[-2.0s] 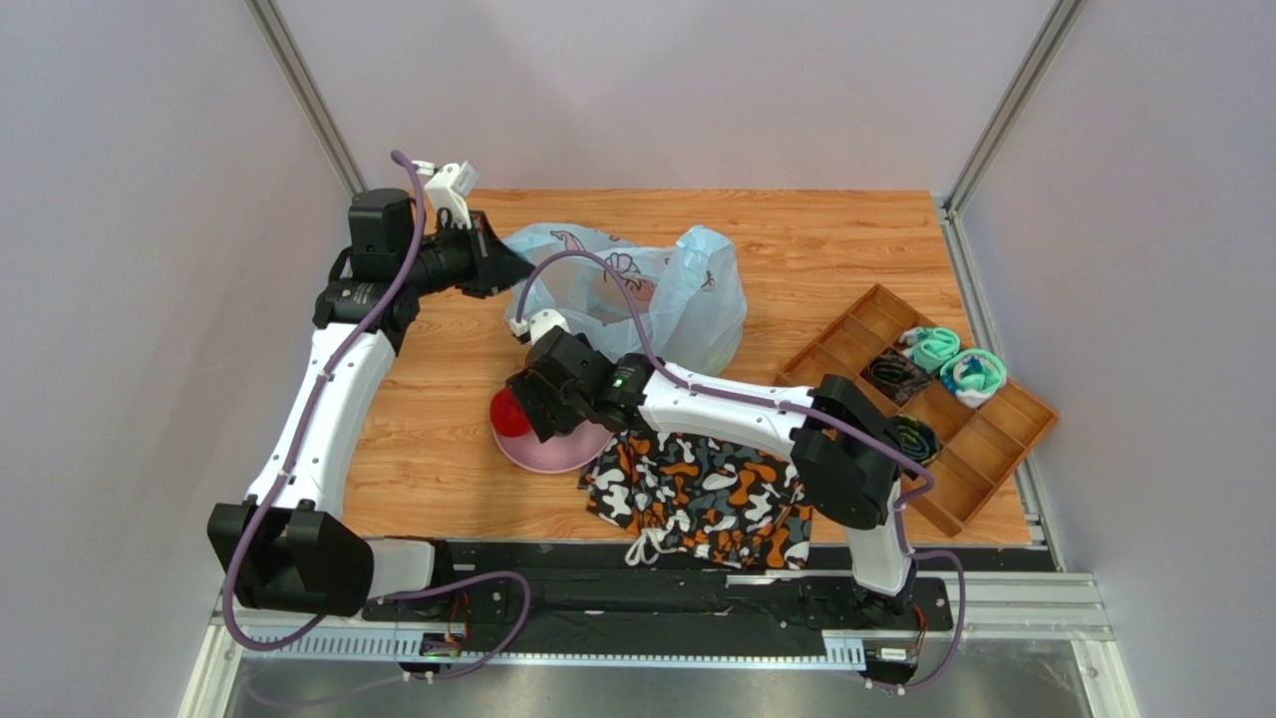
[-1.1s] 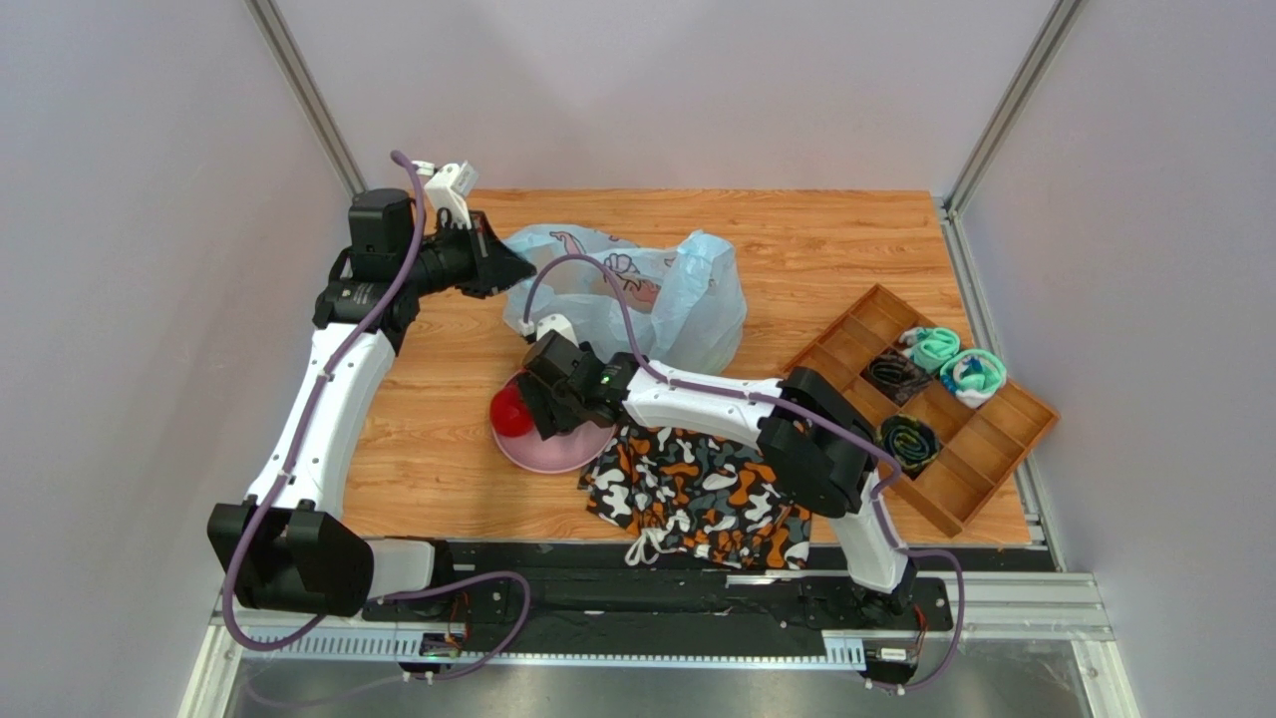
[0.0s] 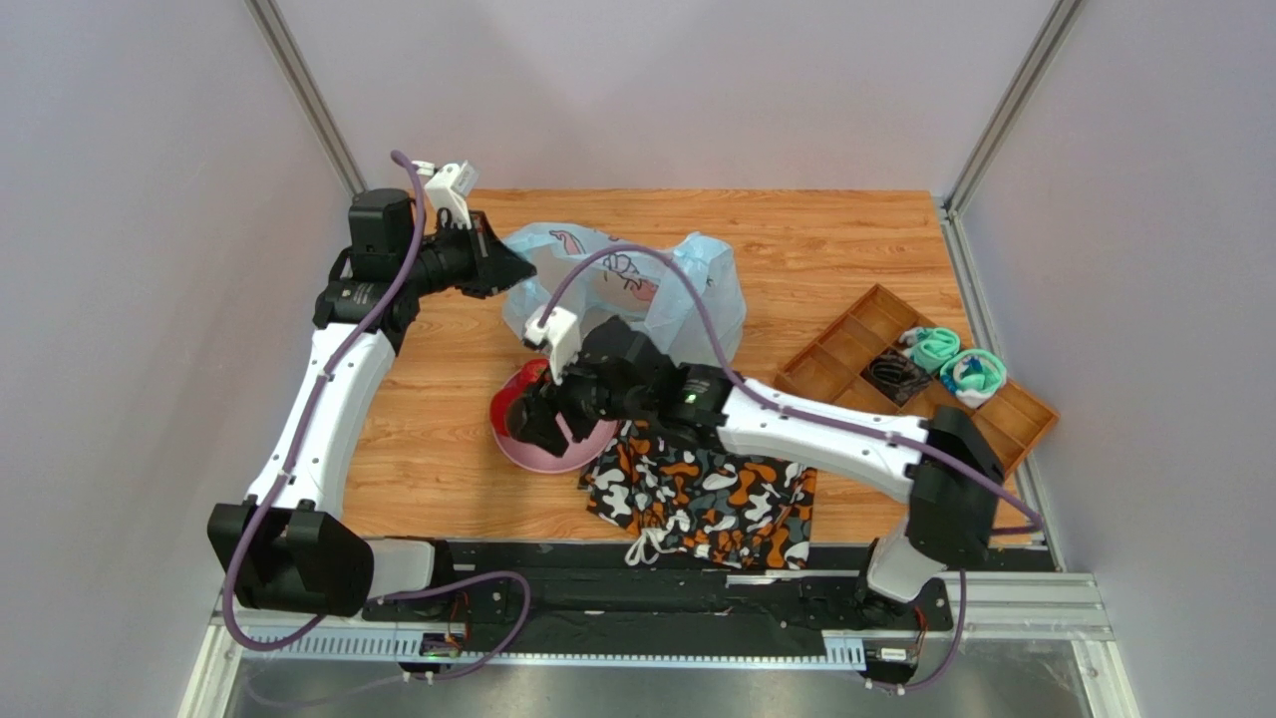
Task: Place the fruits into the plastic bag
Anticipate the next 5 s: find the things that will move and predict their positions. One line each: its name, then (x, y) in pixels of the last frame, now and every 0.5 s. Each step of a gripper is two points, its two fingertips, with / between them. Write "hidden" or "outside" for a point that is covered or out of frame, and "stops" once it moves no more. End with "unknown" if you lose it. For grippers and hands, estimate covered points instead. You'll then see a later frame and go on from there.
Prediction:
dark round fruit: (526, 419) (564, 313) hidden hidden hidden hidden hidden (618, 303) (618, 303) hidden hidden
robot's right gripper: (522, 432)/(544, 402) (560, 286)/(594, 267) (580, 301)/(616, 285) (636, 326)/(670, 315) (624, 332)/(673, 315) (609, 325)/(657, 311) (525, 355)/(560, 317) (528, 434)/(555, 402) (554, 406)/(590, 377) (564, 391)/(604, 364) (569, 394)/(598, 374)

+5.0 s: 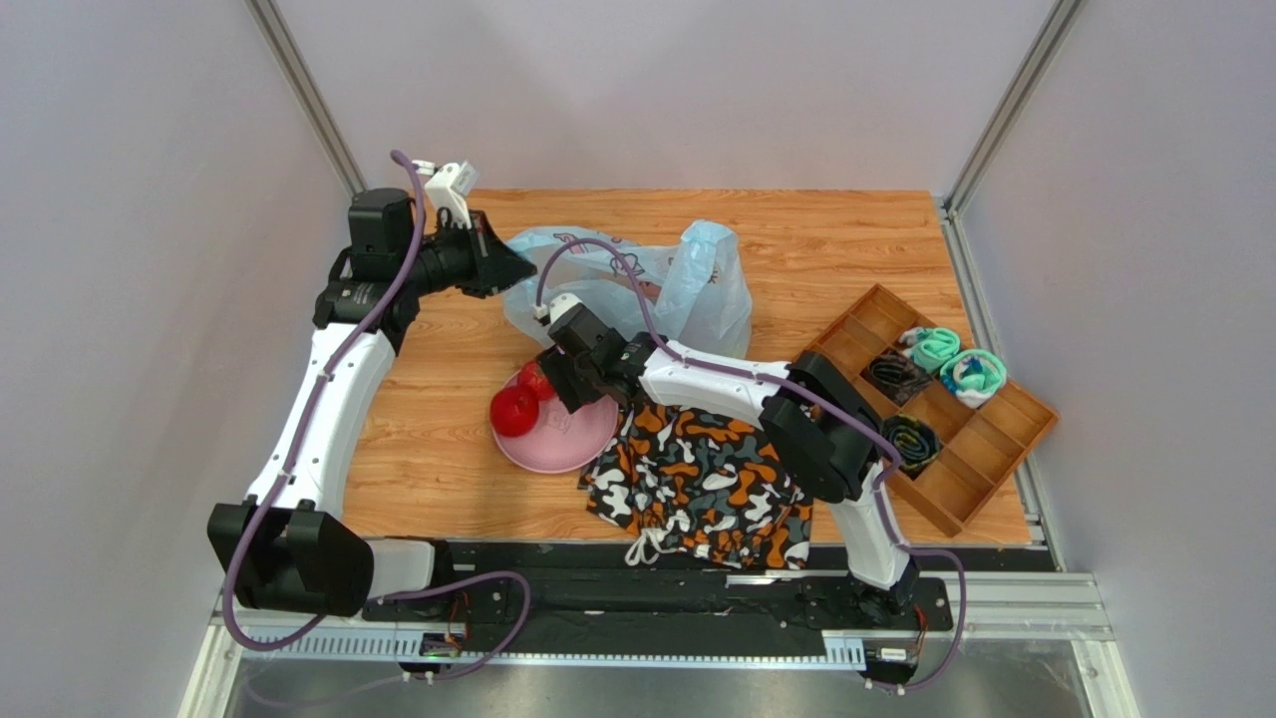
red fruit with orange tip: hidden hidden (546, 394) (563, 302) (591, 277) (596, 256) hidden hidden hidden (630, 341) (630, 344)
robot's right gripper: (569, 394)/(598, 373) (569, 396)/(597, 376) (535, 402)/(558, 370) (557, 303)/(589, 283) (586, 290)/(620, 279) (589, 264)/(626, 258) (603, 263)/(640, 258) (622, 323)/(657, 313) (634, 349)/(681, 335) (625, 343)/(676, 331) (569, 306)/(618, 287)

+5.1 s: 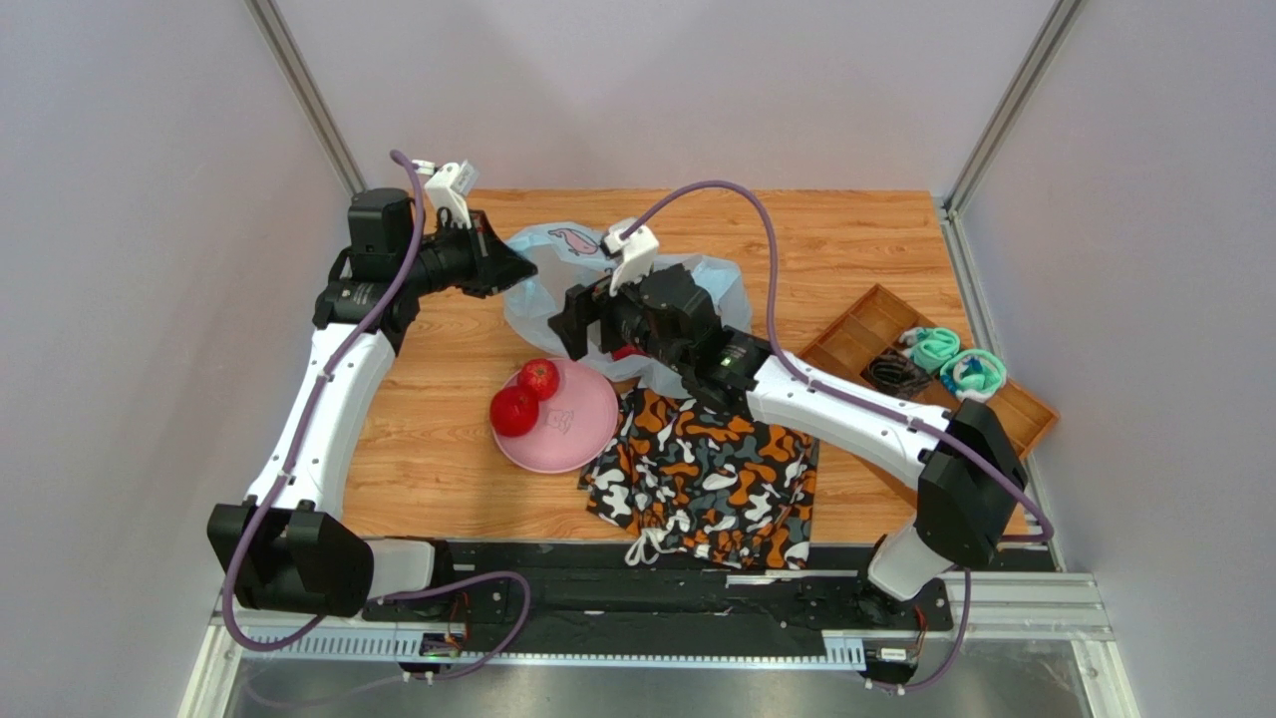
large red apple: (514, 411) (514, 411) (514, 411) (514, 411) (514, 412) (514, 415) (515, 412) (526, 383) (592, 287) hidden hidden
robot's right gripper: (550, 322)/(596, 297) (482, 415)/(516, 378) (492, 421)/(532, 391) (504, 419)/(546, 394) (501, 419)/(542, 395) (500, 416)/(532, 397) (508, 424)/(538, 404) (511, 388)/(536, 356) (588, 298)/(624, 277) (605, 306)/(642, 288) (635, 342)/(670, 324)

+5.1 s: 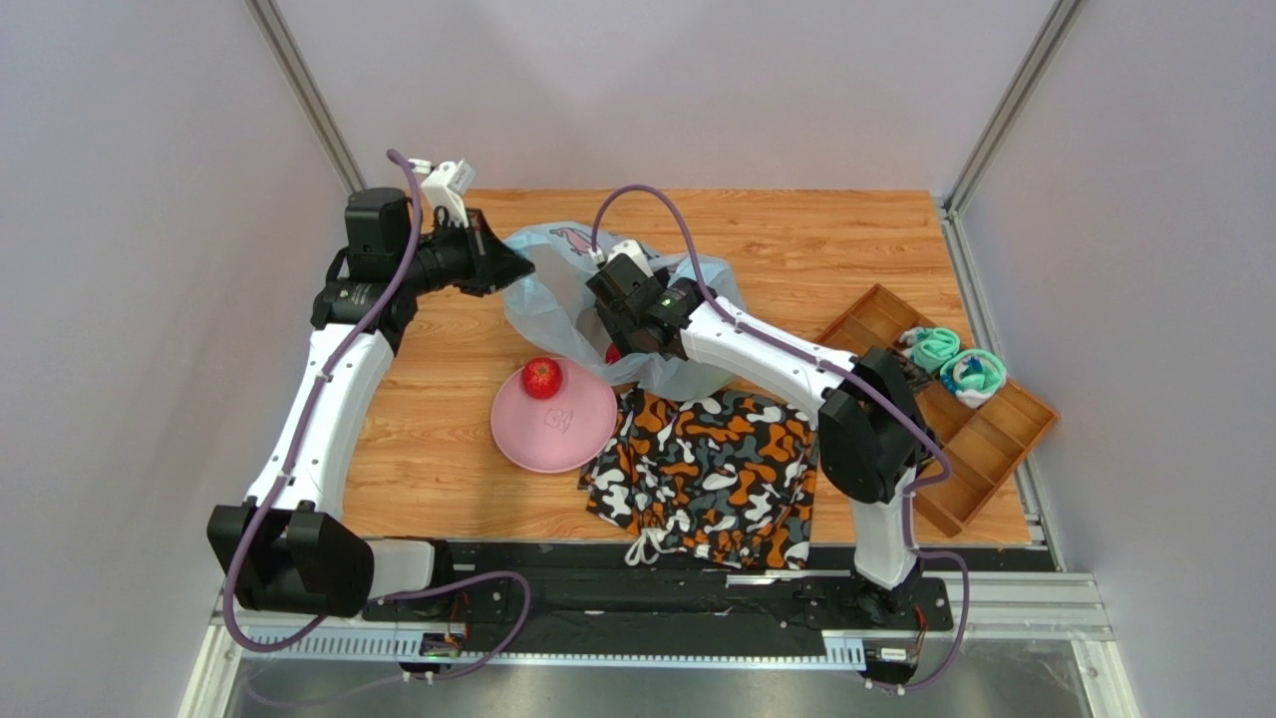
small red apple: (540, 377) (540, 377) (540, 377) (540, 377) (540, 377) hidden (540, 377) (540, 377) hidden (529, 393) (530, 313)
robot's right gripper: (639, 345)/(674, 327) (634, 349)/(679, 329) (619, 338)/(667, 320) (571, 323)/(609, 303) (497, 397)/(522, 368) (508, 403)/(543, 380) (530, 387)/(571, 368) (526, 386)/(566, 369) (531, 387)/(560, 374) (502, 426)/(524, 398) (545, 316)/(576, 293)

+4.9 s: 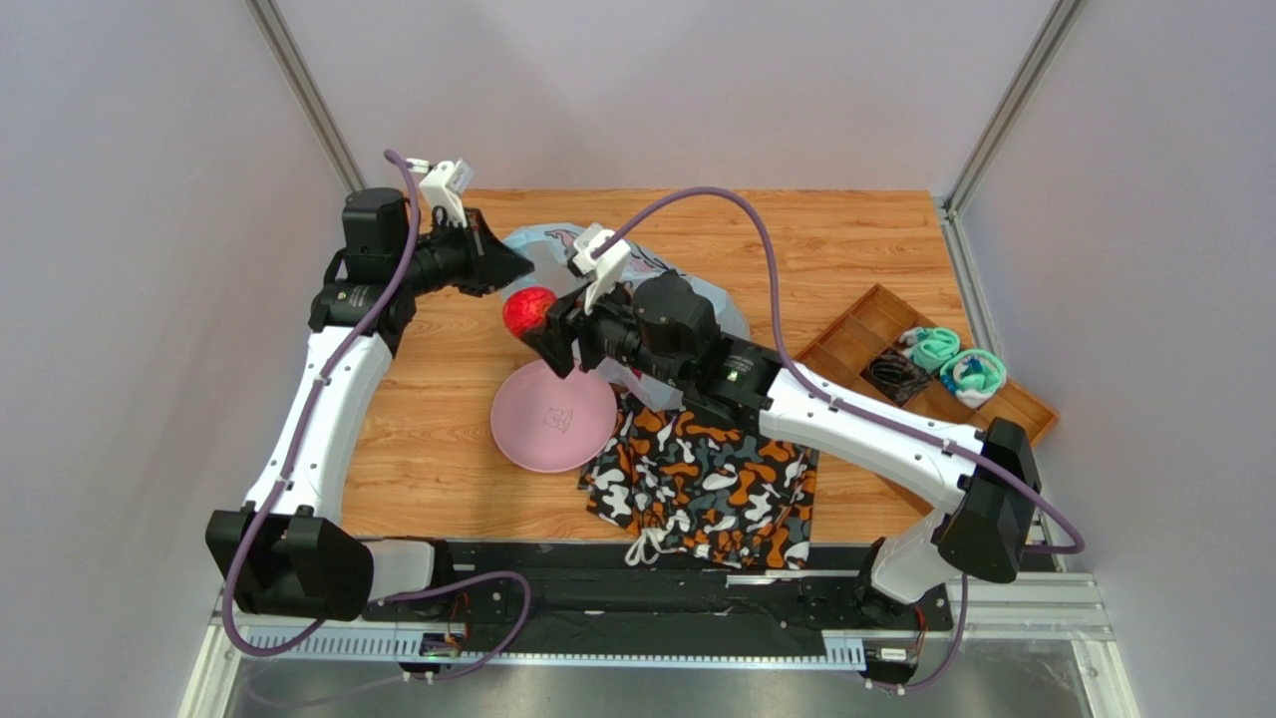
light blue plastic bag: (626, 313) (626, 315) (624, 315) (624, 315) (624, 316) (624, 317) (624, 317) (627, 306) (637, 279) (643, 267) (646, 273)
small red apple: (530, 313) hidden hidden hidden hidden (612, 327) (612, 327) (612, 327) hidden (672, 327) hidden
robot's left gripper: (533, 264)/(533, 264) (533, 264)/(533, 264) (533, 264)/(533, 264) (533, 264)/(533, 264) (533, 264)/(533, 264) (533, 264)/(533, 264) (533, 264)/(533, 264) (533, 264)/(533, 264) (528, 203)/(528, 203) (542, 205)/(542, 205) (545, 199)/(545, 199)
robot's right gripper: (526, 333)/(555, 306) (612, 306)/(647, 291) (620, 329)/(652, 314) (616, 348)/(654, 331) (596, 344)/(640, 323) (607, 291)/(651, 265) (687, 354)/(729, 341) (669, 358)/(678, 356) (732, 167)/(732, 167) (718, 222)/(718, 222) (733, 211)/(733, 211)

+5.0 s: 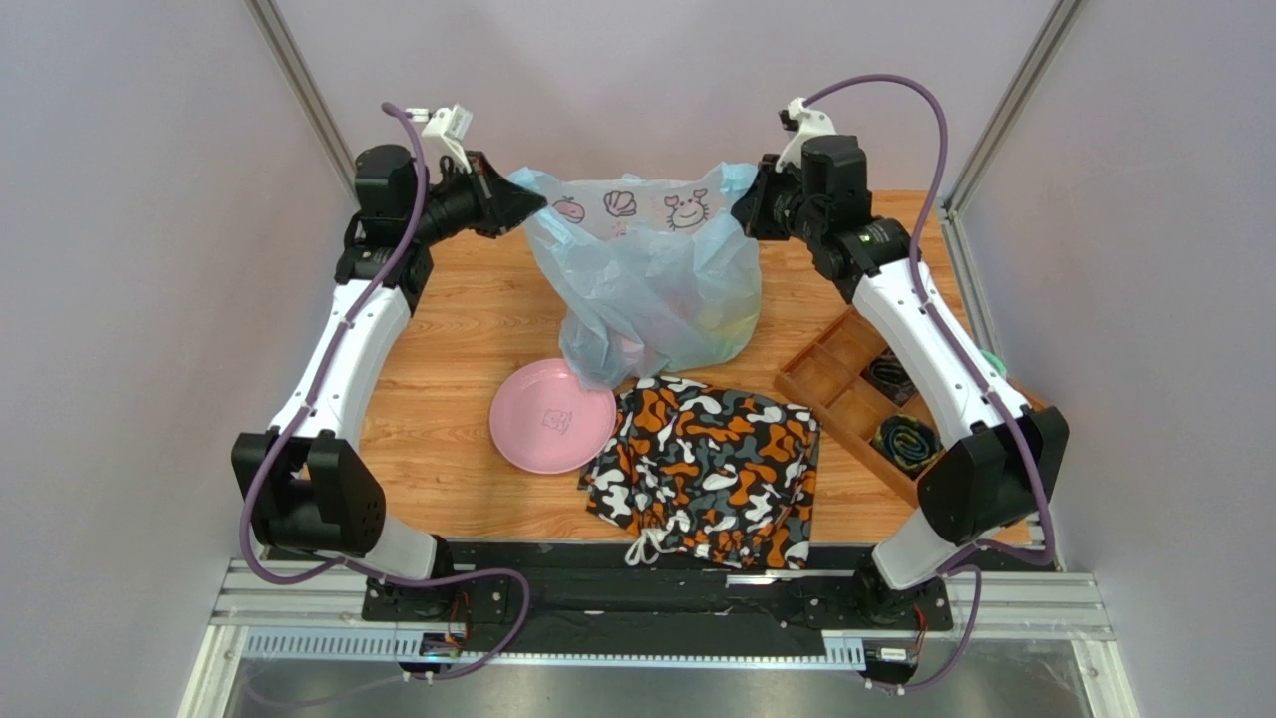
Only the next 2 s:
light blue plastic bag: (646, 273) (672, 269) (674, 269) stops
robot's left gripper: (546, 199)/(546, 199) (551, 180)/(551, 180) (552, 191)/(563, 194) (479, 190)/(527, 200) (433, 286)/(490, 297)
robot's right gripper: (736, 210)/(736, 210) (808, 186)/(808, 186) (801, 214)/(813, 215) (780, 233)/(828, 230) (813, 302)/(864, 305)

